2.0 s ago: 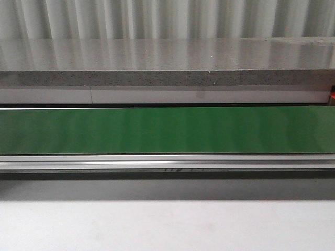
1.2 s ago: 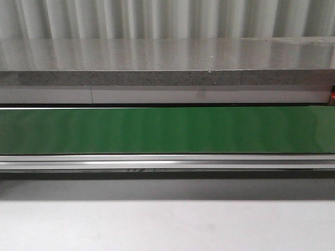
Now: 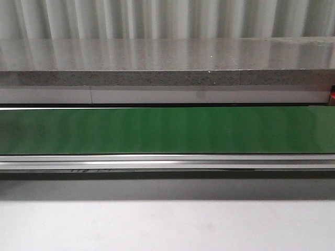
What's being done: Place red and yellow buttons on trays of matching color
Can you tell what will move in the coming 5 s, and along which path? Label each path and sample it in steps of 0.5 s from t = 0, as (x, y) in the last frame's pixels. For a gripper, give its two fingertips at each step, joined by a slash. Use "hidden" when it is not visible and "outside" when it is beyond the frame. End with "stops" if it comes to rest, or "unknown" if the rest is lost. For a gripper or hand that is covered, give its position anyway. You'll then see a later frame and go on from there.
red mushroom push button: hidden hidden (3, 111) (17, 109) (38, 108) (62, 108) (84, 108) (104, 108) (125, 108) (148, 107) (169, 107)

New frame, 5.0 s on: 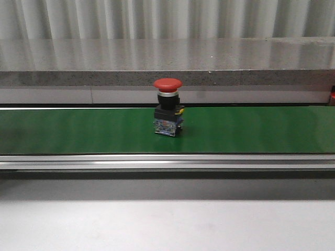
red mushroom push button: (169, 107) (192, 107) (214, 107) (235, 107) (256, 106) (278, 106) (296, 105) (303, 102) hidden hidden hidden
yellow mushroom push button: hidden hidden (5, 111) (19, 110) (39, 110) (59, 109) (79, 109) (101, 109) (123, 109) (146, 108) (167, 108)
black robot gripper: outside outside outside outside outside outside (287, 95)/(321, 92) (295, 103)/(315, 99) outside outside outside

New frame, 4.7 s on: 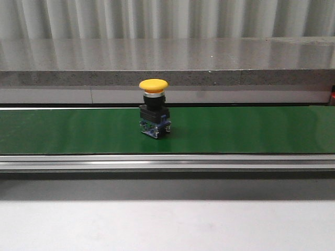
yellow mushroom push button: (155, 108) (176, 108) (195, 108) (218, 108) (241, 108) (264, 108) (292, 96) (310, 84) hidden hidden hidden
black robot gripper: outside outside outside outside outside (266, 105)/(289, 97) (283, 93)/(304, 88) (301, 81)/(319, 78) outside outside outside

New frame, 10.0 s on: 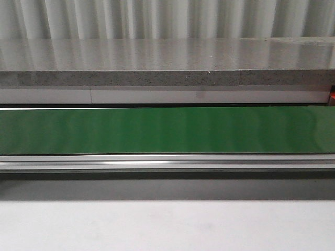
yellow mushroom push button: hidden hidden hidden hidden hidden hidden hidden hidden hidden (0, 114) (4, 107)

